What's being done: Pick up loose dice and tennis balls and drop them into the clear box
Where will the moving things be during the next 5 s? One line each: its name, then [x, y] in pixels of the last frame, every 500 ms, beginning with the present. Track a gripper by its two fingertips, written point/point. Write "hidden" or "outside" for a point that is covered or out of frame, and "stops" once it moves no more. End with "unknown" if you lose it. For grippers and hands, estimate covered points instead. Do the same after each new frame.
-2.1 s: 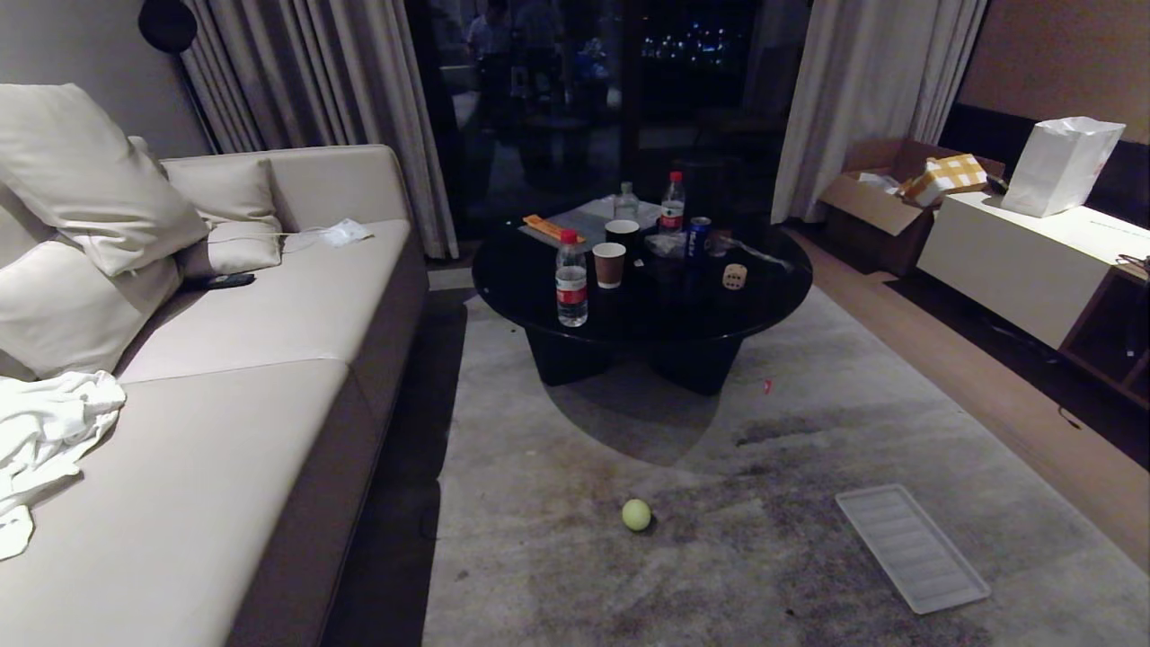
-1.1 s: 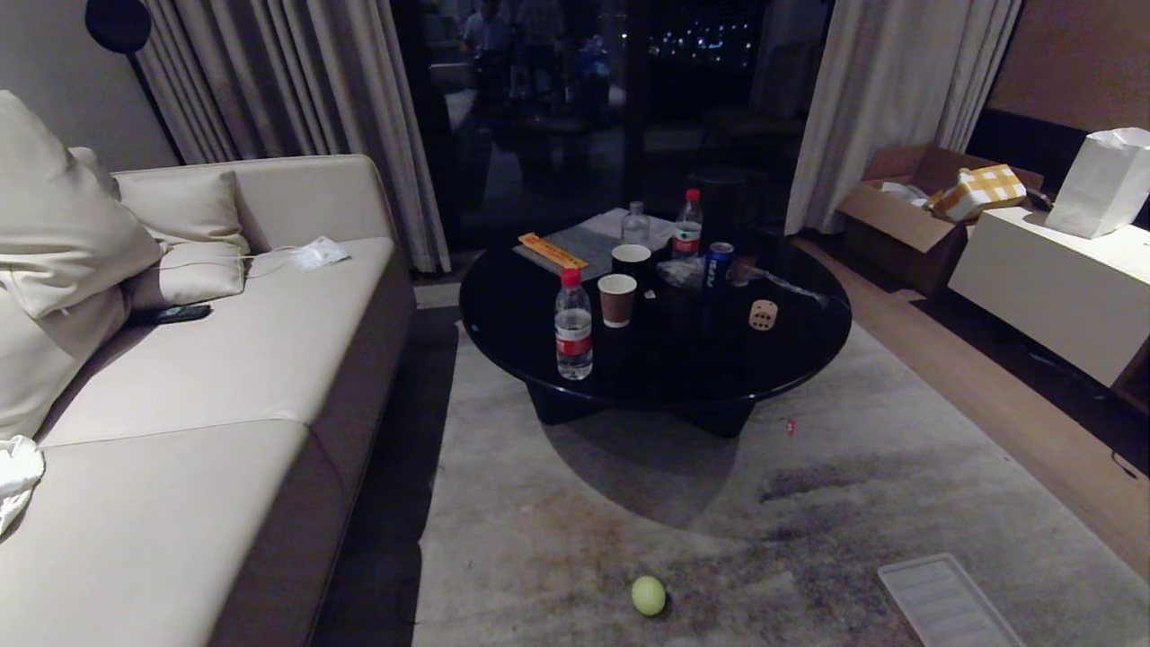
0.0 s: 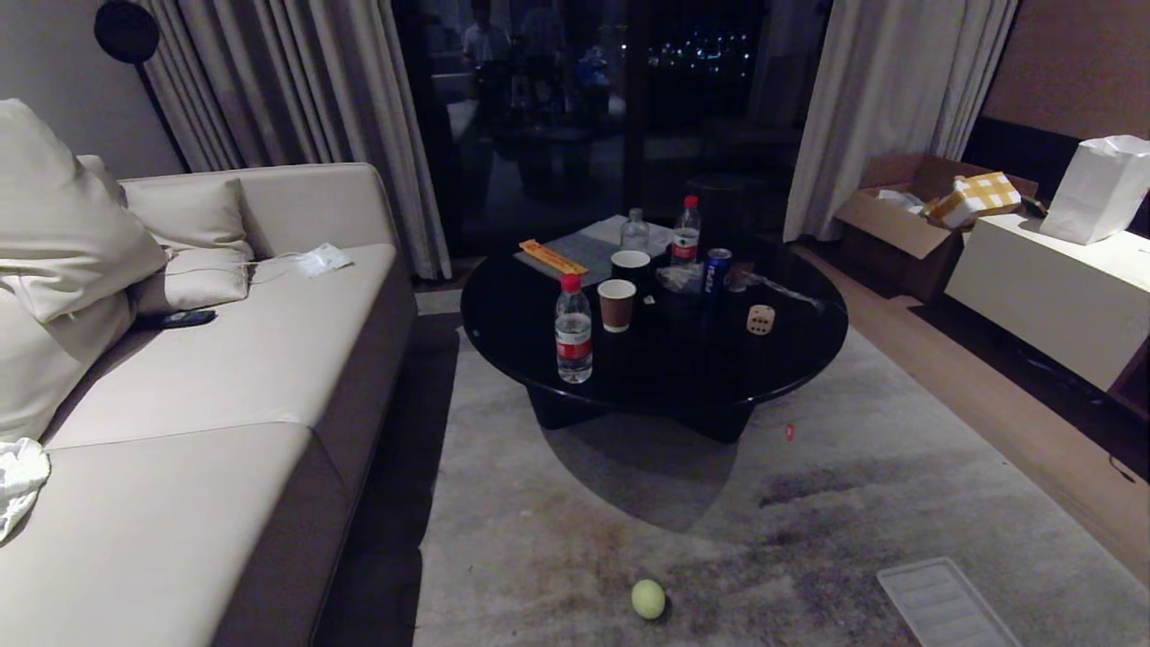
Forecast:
yellow tennis ball: [649, 598] [649, 604] [647, 591] [647, 569] [647, 543] [648, 518] [650, 494] [652, 472] [654, 451] [657, 430] [661, 413]

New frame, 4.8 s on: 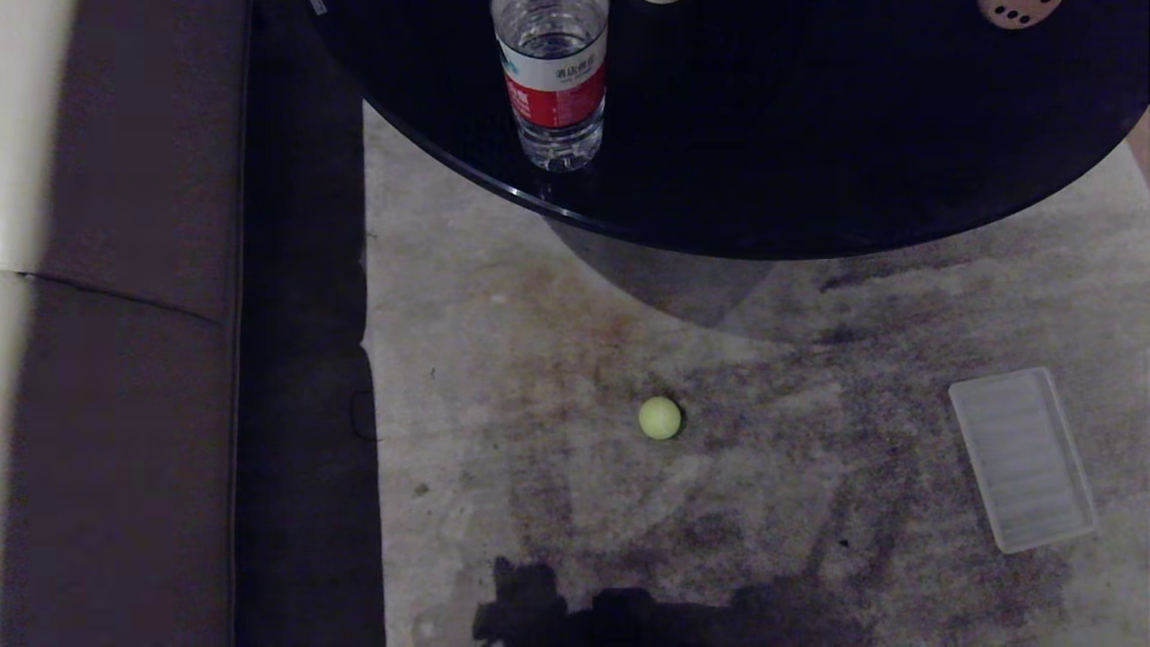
robot's right gripper: outside outside outside [1029, 526]/[1031, 526] [853, 475]/[854, 475] [778, 482]/[779, 482] [780, 479]/[781, 479] [800, 453]/[801, 453] [823, 445]/[824, 445] [809, 428]/[811, 429] [770, 415]/[771, 415]

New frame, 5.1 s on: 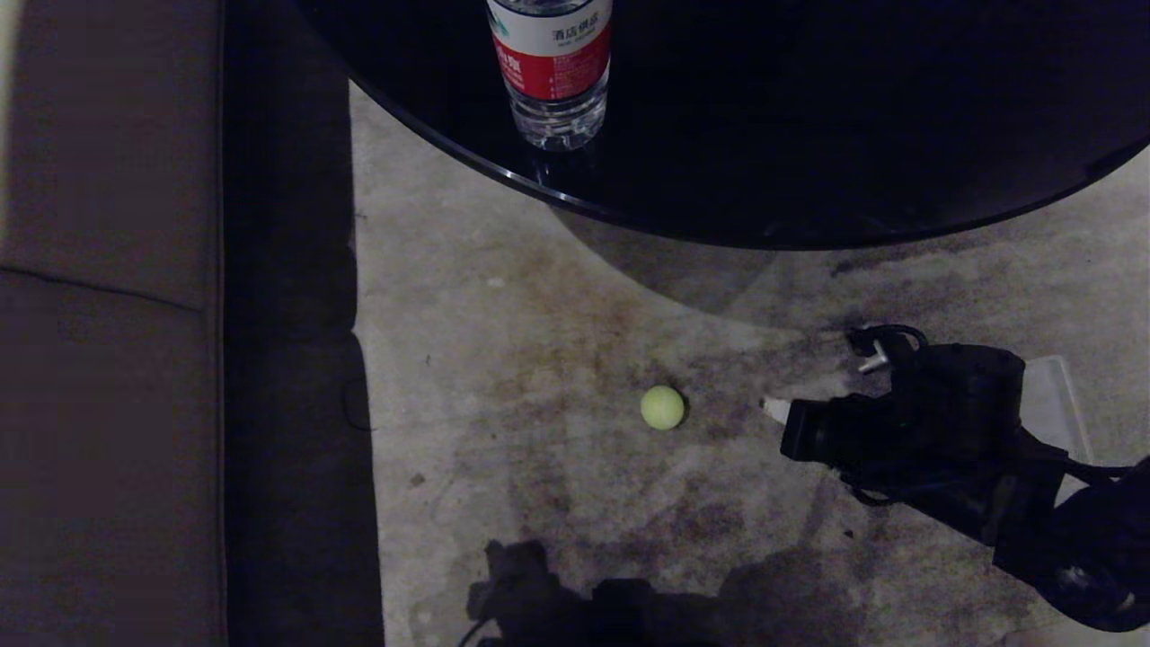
robot's right gripper: [766, 410]/[767, 410] [738, 402]/[739, 403] [704, 402]/[705, 402] [674, 416]/[690, 415] [664, 421]/[705, 420] [667, 417]/[719, 415] [670, 397]/[725, 398] [664, 390]/[718, 391] [658, 408]/[711, 408] [659, 427]/[713, 423] [659, 434]/[714, 428]

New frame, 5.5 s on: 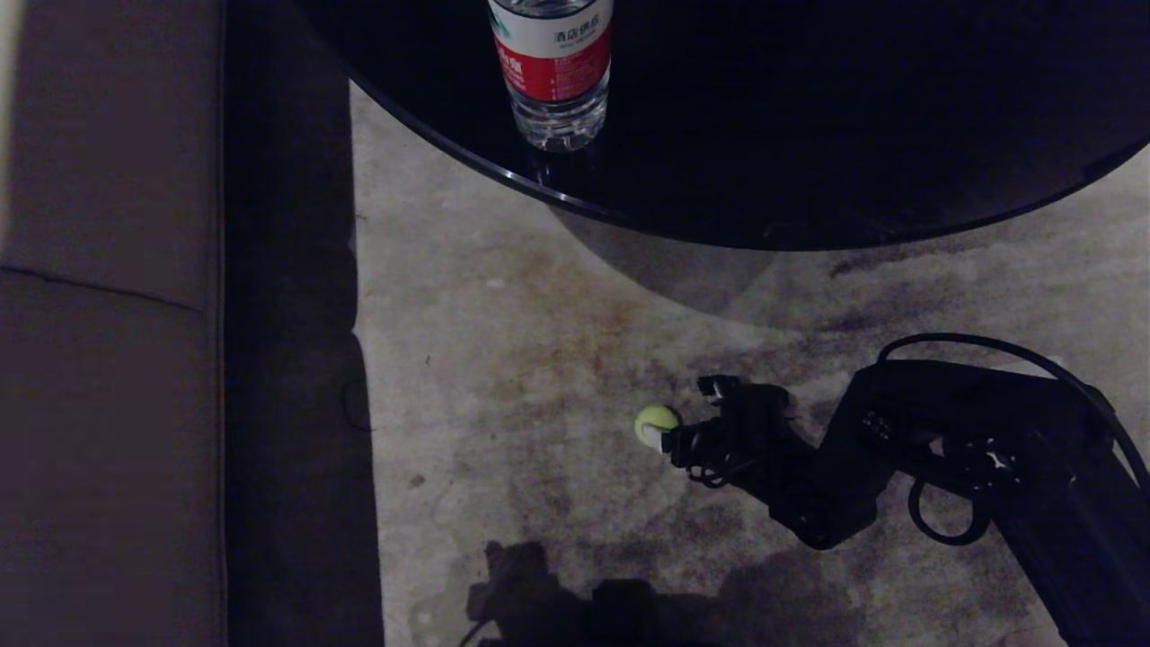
robot's right gripper: [658, 440]/[714, 434] [665, 436]/[702, 432] [672, 432]/[697, 429] [672, 431]/[698, 428] [676, 438]/[701, 435] [662, 442]/[705, 434] [651, 443]/[701, 431] [642, 440]/[694, 427] [636, 432]/[687, 419] [633, 431]/[683, 417] [646, 432]/[674, 425]

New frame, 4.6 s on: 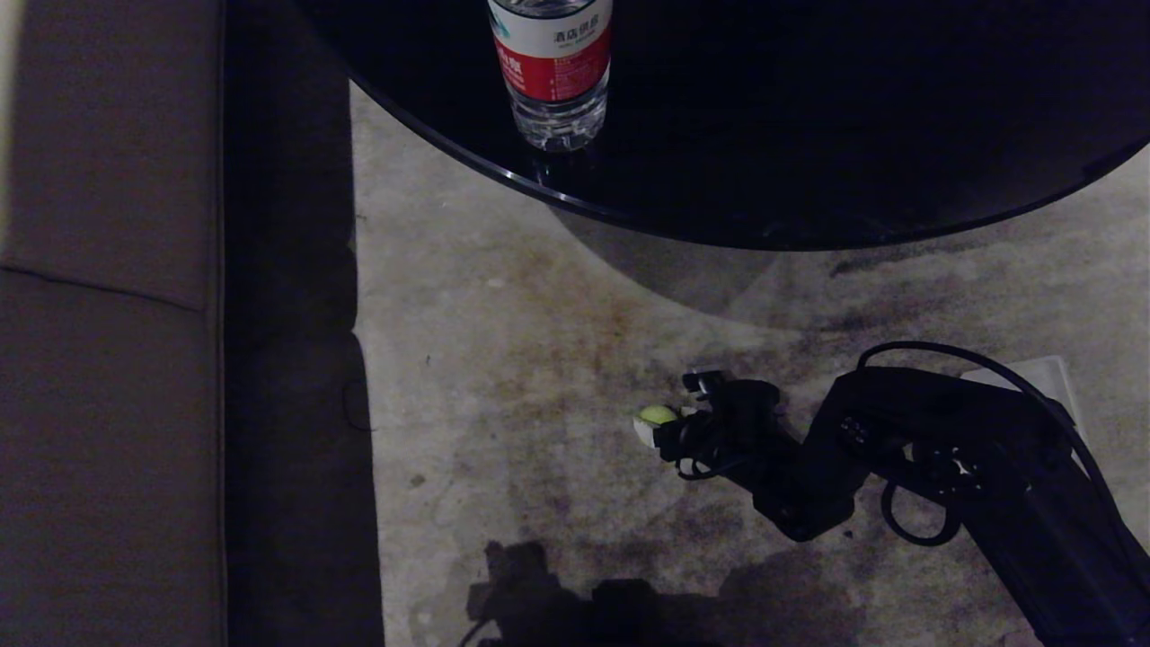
yellow tennis ball: [658, 426] [661, 428] [663, 428] [690, 424] [738, 421] [855, 441] [976, 482] hidden hidden hidden hidden
robot's right gripper: [637, 431]/[682, 418] [647, 432]/[674, 425] [649, 433]/[676, 426] [662, 433]/[691, 425] [716, 419]/[748, 413] [815, 424]/[854, 419] [988, 510]/[1042, 506] outside outside outside outside

